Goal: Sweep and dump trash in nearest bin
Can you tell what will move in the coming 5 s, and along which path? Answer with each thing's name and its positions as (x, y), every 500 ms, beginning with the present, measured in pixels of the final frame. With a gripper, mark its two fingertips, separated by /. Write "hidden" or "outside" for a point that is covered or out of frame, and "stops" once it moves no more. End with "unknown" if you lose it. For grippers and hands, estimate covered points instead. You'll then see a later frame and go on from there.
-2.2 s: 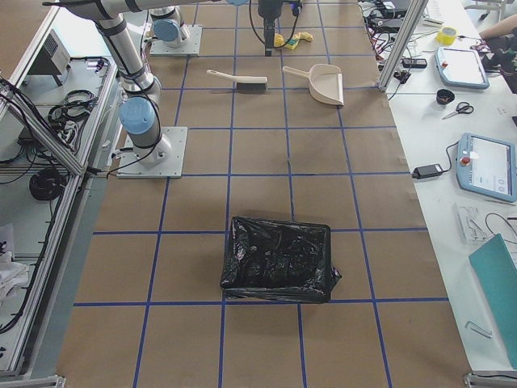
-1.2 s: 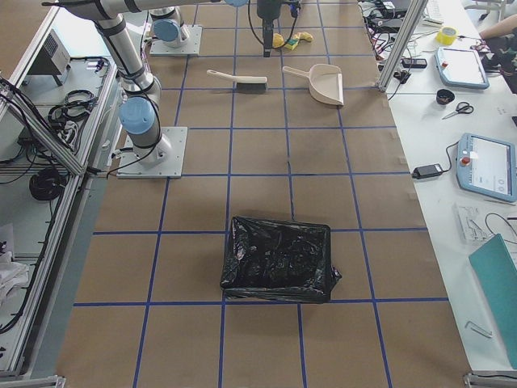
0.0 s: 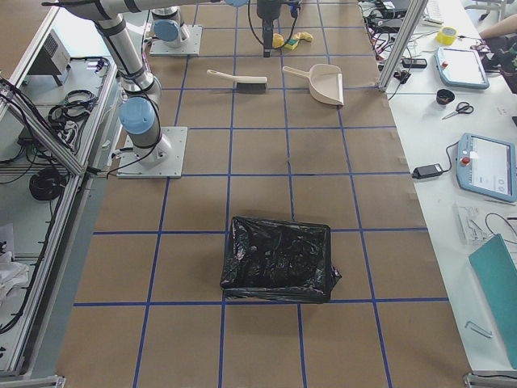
robot's left gripper: outside outside outside/(302, 5) (316, 7)/(319, 17) (327, 28)/(329, 38) (320, 41)/(321, 52) (309, 54)/(309, 65) (299, 63)/(299, 74) (296, 68)/(296, 77) (294, 70)/(294, 78) (293, 72)/(293, 79)
robot's right gripper: (266, 42)/(266, 57) (261, 42)/(262, 57) (237, 47)/(239, 61) (227, 58)/(228, 70) (221, 66)/(222, 78) (219, 72)/(218, 82) (217, 76)/(217, 83) (216, 77)/(216, 80) stops

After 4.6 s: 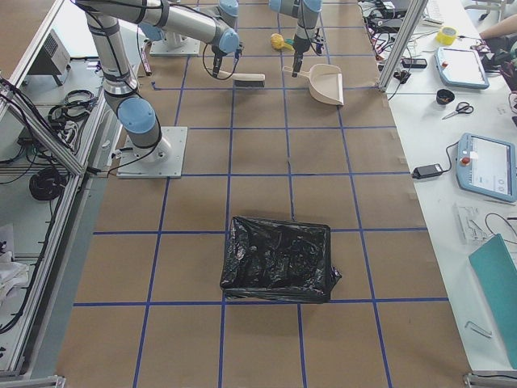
beige hand brush: (239, 78) (239, 78) (239, 78) (239, 78) (241, 78) (242, 80) (242, 81) (242, 83) (249, 78) (258, 72) (267, 66)
beige dustpan: (322, 82) (322, 82) (324, 77) (328, 61) (330, 39) (326, 26) (317, 18) (309, 10) (304, 9) (300, 10) (296, 10)
robot's left gripper: (294, 70)/(294, 78) (293, 73)/(293, 79) (293, 73)/(293, 77) (298, 58)/(298, 62) (300, 29)/(299, 33) (299, 9)/(296, 13) outside outside outside stops
robot's right gripper: (215, 74)/(214, 78) (215, 74)/(214, 78) (215, 74)/(214, 78) (215, 74)/(214, 77) (216, 73)/(215, 76) (221, 71)/(218, 73) (222, 71)/(219, 73) (222, 71)/(219, 73) (226, 67)/(223, 69) (238, 58)/(234, 60) (248, 54)/(245, 56)

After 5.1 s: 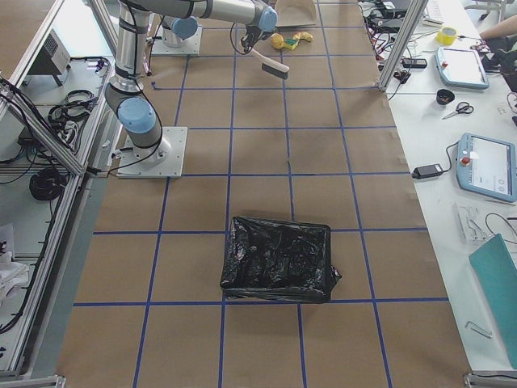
beige hand brush: (269, 65) (269, 54) (270, 44) (267, 42) (271, 38) (276, 32) (279, 30) (280, 29) (287, 34) (294, 39) (291, 34)
yellow potato-like lump: (277, 40) (277, 40) (277, 40) (277, 40) hidden hidden hidden (276, 20) hidden hidden hidden
yellow-green sponge: (290, 44) (290, 44) (290, 44) (290, 44) (290, 37) (290, 28) (289, 25) (289, 23) (288, 23) (288, 23) hidden
robot's left gripper: outside outside outside stops
robot's right gripper: (249, 52)/(246, 54) (251, 42)/(248, 45) (248, 31)/(246, 33) (246, 31)/(244, 33) (251, 33)/(249, 36) (253, 32)/(252, 36) (255, 27)/(255, 31) (255, 24)/(255, 28) (264, 29)/(262, 33) (274, 31)/(272, 34) (271, 32)/(271, 36)

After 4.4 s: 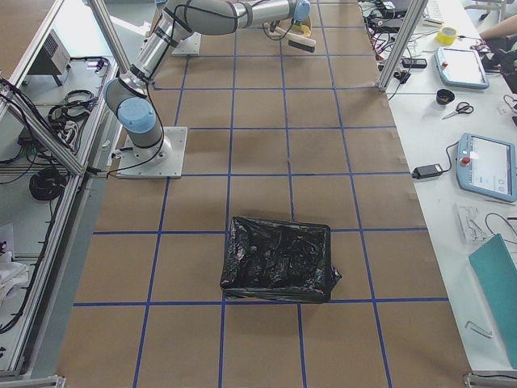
beige hand brush: (295, 40) (292, 35) (289, 30) (286, 25) (275, 42) (264, 59) (255, 74) (255, 77) (255, 80) stops
robot's left gripper: (292, 0)/(287, 0) (292, 0)/(287, 0) (292, 0)/(287, 0) (292, 0)/(287, 0) outside outside outside outside outside outside outside
robot's right gripper: (274, 31)/(272, 34) (273, 32)/(272, 36) (265, 31)/(265, 35) (262, 27)/(263, 32) (251, 37)/(251, 41) (235, 59)/(235, 63) (228, 74)/(228, 77) stops

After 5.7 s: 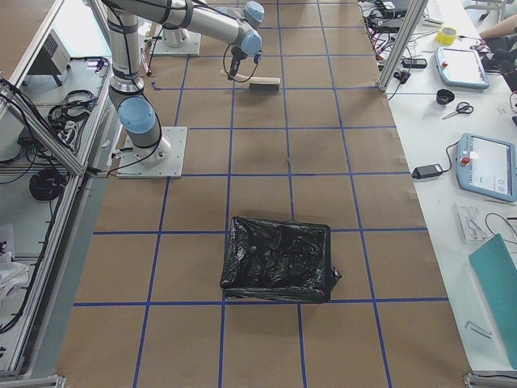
beige dustpan: hidden hidden hidden hidden hidden hidden hidden hidden (346, 1) (338, 11) (329, 24)
robot's left gripper: outside outside outside outside outside outside outside outside outside (308, 8)/(307, 12) (298, 17)/(297, 20)
robot's right gripper: (230, 77)/(229, 81) (235, 72)/(233, 81) (254, 53)/(253, 65) (265, 27)/(264, 40) (272, 39)/(273, 54) (263, 46)/(264, 60) (273, 38)/(275, 54) stops

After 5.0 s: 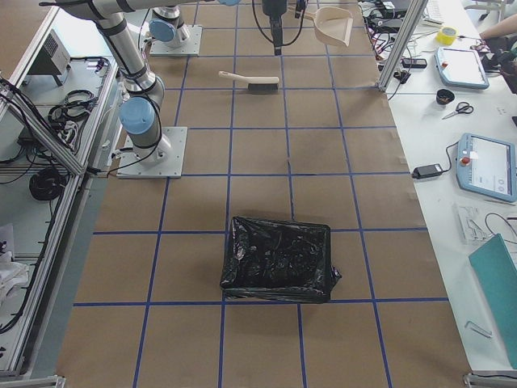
beige dustpan: (329, 23) (329, 38) (330, 52) (330, 64) (328, 72) (325, 76) (323, 79) (321, 80) stops
robot's left gripper: (298, 16)/(297, 20) (297, 30)/(296, 34) (298, 47)/(298, 50) (299, 58)/(298, 62) (298, 65)/(297, 69) (296, 67)/(296, 71) (294, 70)/(294, 74) (292, 72)/(291, 77) (290, 72)/(290, 76) (291, 70)/(290, 76) (292, 62)/(292, 74)

